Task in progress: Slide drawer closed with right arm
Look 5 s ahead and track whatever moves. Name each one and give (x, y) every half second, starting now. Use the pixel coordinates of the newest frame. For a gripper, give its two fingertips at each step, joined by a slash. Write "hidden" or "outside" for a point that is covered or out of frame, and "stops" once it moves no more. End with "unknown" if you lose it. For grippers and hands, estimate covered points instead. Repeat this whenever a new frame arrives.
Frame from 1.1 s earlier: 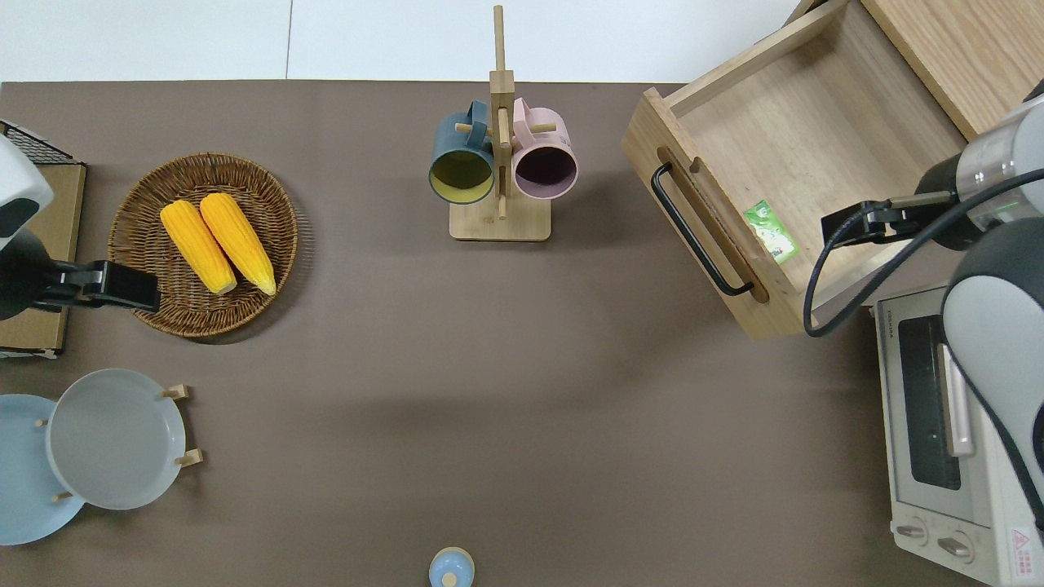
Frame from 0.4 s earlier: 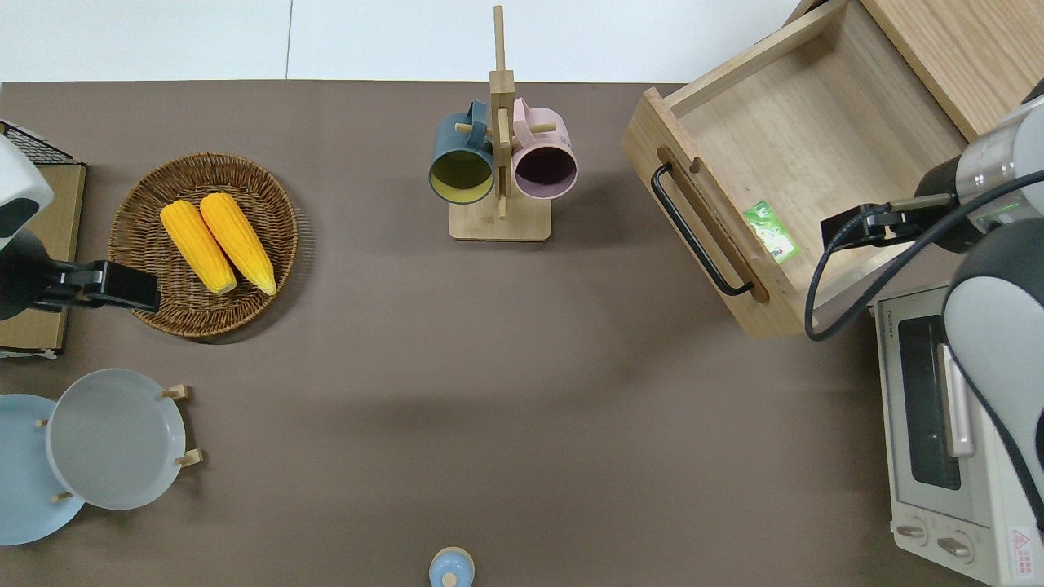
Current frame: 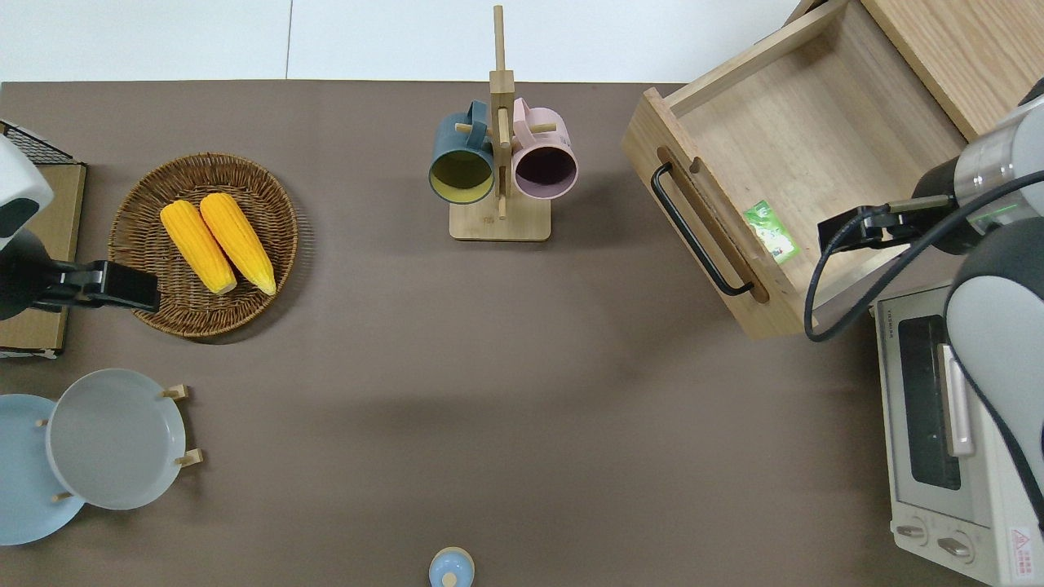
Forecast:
wooden drawer with black handle: (811, 163) (811, 163) (811, 163) (811, 163) (811, 163) (811, 163) (811, 163) (811, 163) (812, 162) (826, 153) (854, 136)
robot's right gripper: (907, 239)/(826, 248) (878, 249)/(851, 253) (882, 246)/(881, 246) (863, 234)/(862, 234) (739, 265)/(738, 265) (654, 274)/(653, 273) (605, 283)/(605, 283) (613, 278)/(613, 277) (642, 257)/(642, 257) (667, 248)/(667, 248) (699, 222)/(698, 221)

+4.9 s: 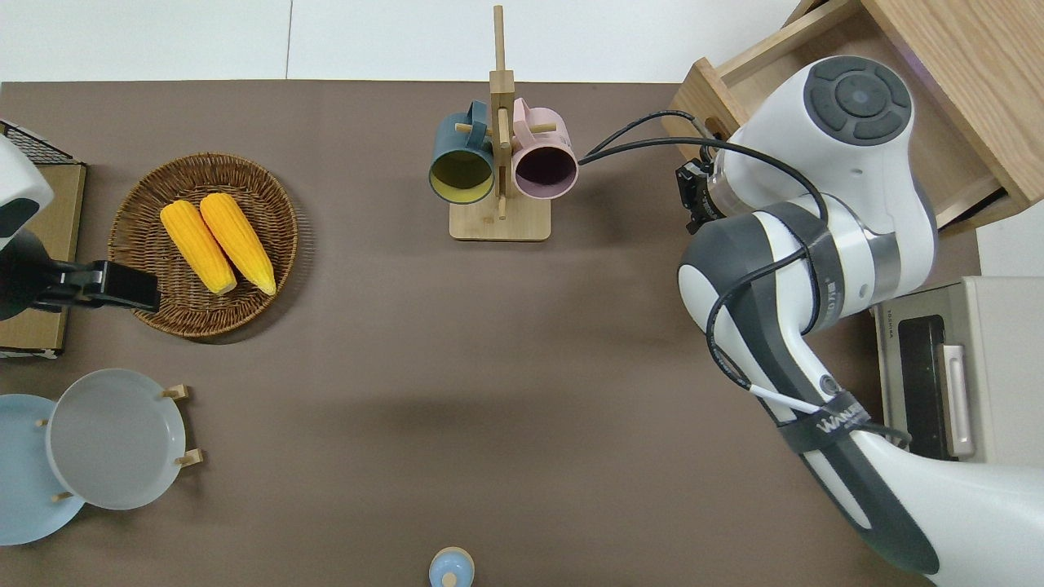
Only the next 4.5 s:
wooden drawer with black handle: (850, 139) (882, 119) (913, 102) (940, 86) (949, 80) stops
robot's right gripper: (694, 226)/(694, 225) (733, 200)/(732, 199) (784, 191)/(784, 190) (827, 180)/(826, 179) (833, 177)/(832, 177) (831, 177)/(831, 177) (777, 201)/(776, 201) (756, 243)/(755, 242) (775, 252)/(775, 252) (805, 258)/(781, 257)

